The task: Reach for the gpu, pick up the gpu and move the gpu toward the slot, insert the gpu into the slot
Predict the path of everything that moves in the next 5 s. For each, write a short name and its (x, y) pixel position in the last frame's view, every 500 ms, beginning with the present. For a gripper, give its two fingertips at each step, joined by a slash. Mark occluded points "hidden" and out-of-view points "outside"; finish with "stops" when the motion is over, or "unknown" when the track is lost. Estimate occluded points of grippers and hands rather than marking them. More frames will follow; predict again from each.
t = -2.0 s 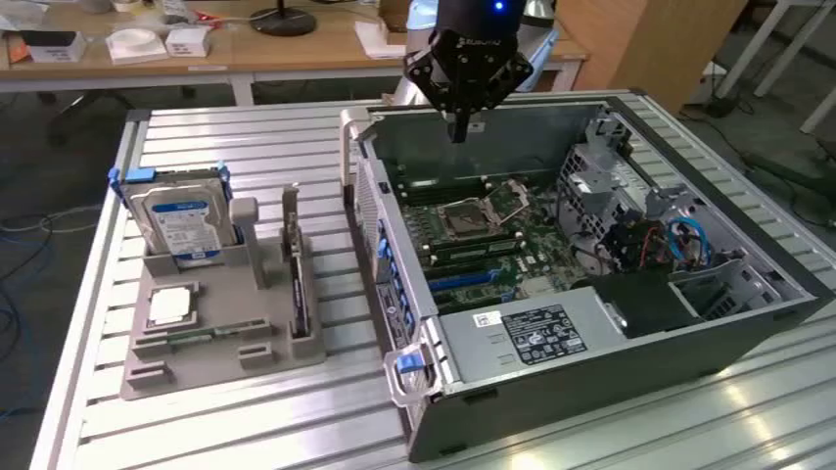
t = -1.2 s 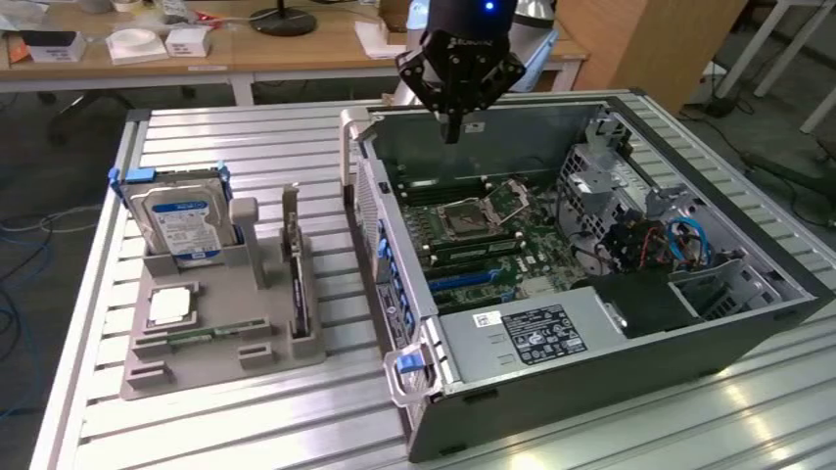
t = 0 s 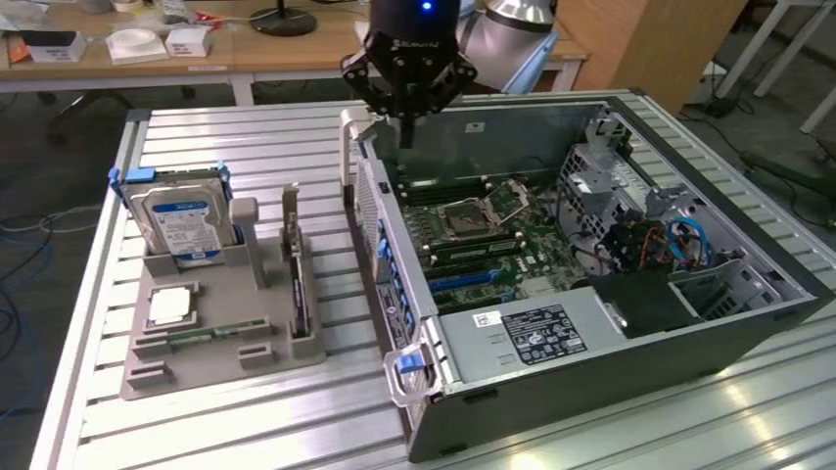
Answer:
gripper: (403, 145)/(402, 145) (382, 147)/(382, 147) (361, 150)/(361, 150) (339, 153)/(339, 153) (317, 156)/(317, 156) (294, 159)/(294, 159) (271, 162)/(271, 162) (263, 163)/(263, 163) (263, 163)/(263, 163) (264, 163)/(262, 163) (271, 163)/(255, 163)

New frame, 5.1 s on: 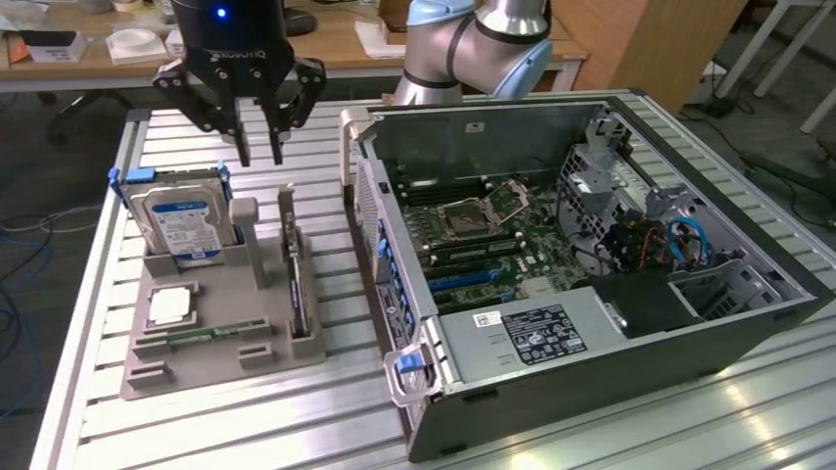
gripper: (274, 162)/(252, 164) (285, 160)/(240, 163) (291, 158)/(233, 161) (294, 158)/(230, 162) (295, 163)/(230, 167) (296, 169)/(230, 173) (296, 173)/(231, 177) (297, 180)/(233, 184) (298, 187)/(235, 192) (299, 194)/(236, 198) (299, 200)/(238, 205)

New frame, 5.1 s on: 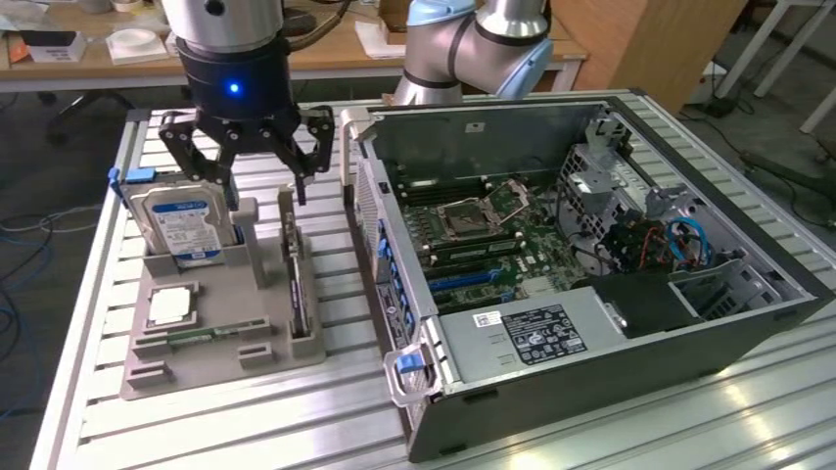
gripper: (300, 201)/(239, 206) (300, 207)/(240, 212) (301, 213)/(242, 218) (303, 218)/(244, 223) (303, 222)/(245, 227) (305, 226)/(247, 232) (305, 231)/(248, 237) (306, 234)/(250, 241) (310, 239)/(254, 246) (312, 249)/(256, 256) (314, 258)/(258, 265)

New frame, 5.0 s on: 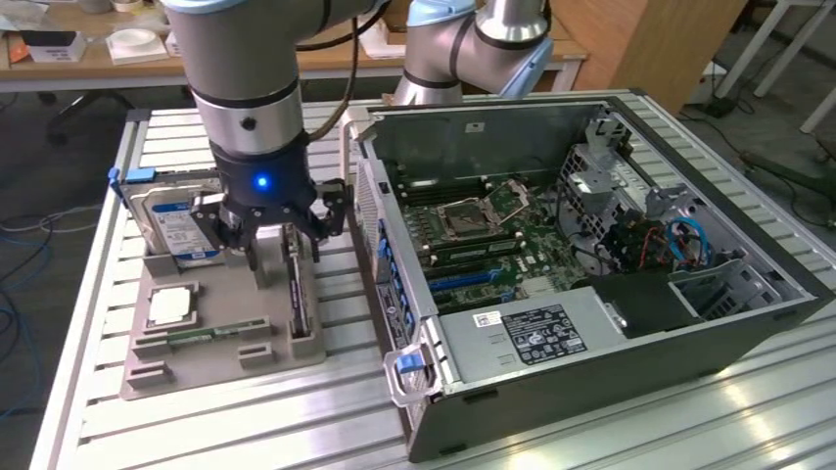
gripper: (314, 258)/(258, 265) (315, 265)/(260, 273) (316, 272)/(262, 279) (317, 278)/(263, 286) (320, 283)/(267, 291) (321, 285)/(268, 293) (322, 287)/(269, 295) (322, 287)/(270, 295) (319, 288)/(273, 295) (315, 290)/(278, 295) (308, 292)/(285, 295)

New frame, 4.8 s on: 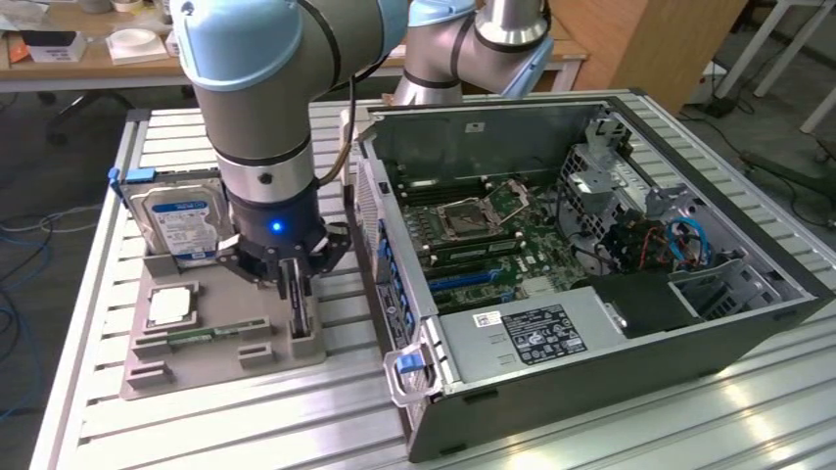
graphics card: (295, 273) (294, 273) (294, 273) (294, 273) (294, 273) (294, 270) (292, 263) (291, 255) (290, 249) (290, 245) (288, 238)
gripper: (310, 291)/(283, 295) (304, 292)/(289, 295) (304, 292)/(289, 295) (304, 292)/(289, 295) (304, 292)/(290, 295) (304, 290)/(289, 292) (303, 282)/(288, 284) (301, 273)/(286, 275) (302, 268)/(286, 271) (302, 264)/(286, 267) (301, 255)/(285, 257)

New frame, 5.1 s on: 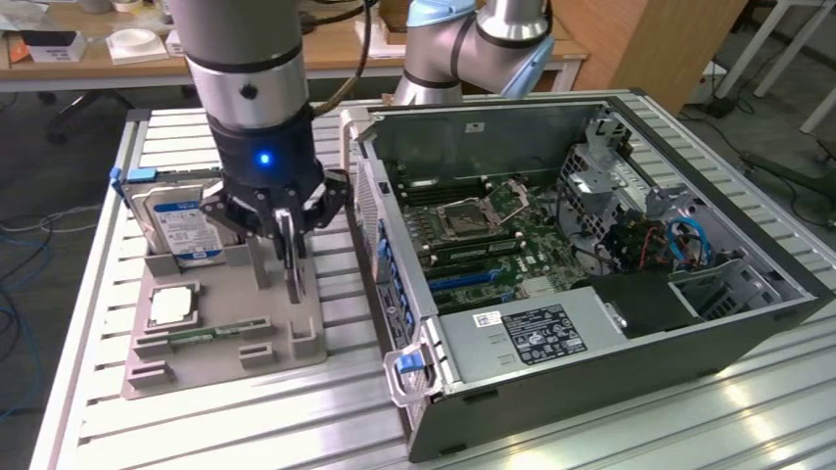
graphics card: (287, 236) (286, 222) (284, 207) (282, 191) (280, 176) (277, 159) (279, 149) (283, 144) (309, 142) (335, 140) (361, 138)
gripper: (300, 252)/(284, 254) (299, 238)/(282, 240) (296, 222)/(279, 225) (294, 206)/(276, 208) (292, 188)/(273, 190) (289, 169)/(269, 171) (287, 151)/(266, 153) (293, 151)/(273, 152) (320, 148)/(300, 150) (346, 146)/(327, 148) (369, 144)/(351, 145)

